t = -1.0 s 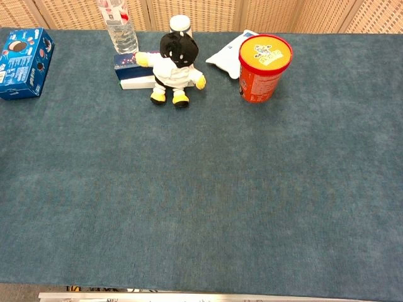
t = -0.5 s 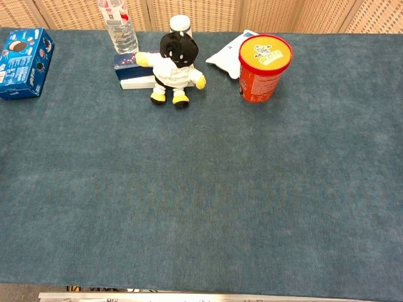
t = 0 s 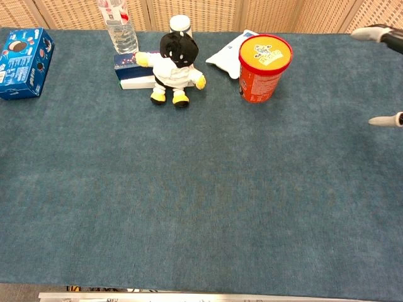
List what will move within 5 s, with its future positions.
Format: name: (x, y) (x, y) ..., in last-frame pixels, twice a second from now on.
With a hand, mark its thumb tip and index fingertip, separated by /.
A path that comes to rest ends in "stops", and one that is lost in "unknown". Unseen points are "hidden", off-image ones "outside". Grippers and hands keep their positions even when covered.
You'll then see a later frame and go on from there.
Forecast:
white robot hand: (370, 121)/(351, 35) (280, 105)/(253, 30) (213, 93)/(188, 28) (191, 87)/(172, 27) (188, 84)/(164, 31) (187, 82)/(161, 30) (183, 90)/(159, 36) (181, 93)/(159, 36) (175, 84)/(152, 28) (222, 74)/(197, 6) (352, 91)/(340, 6)

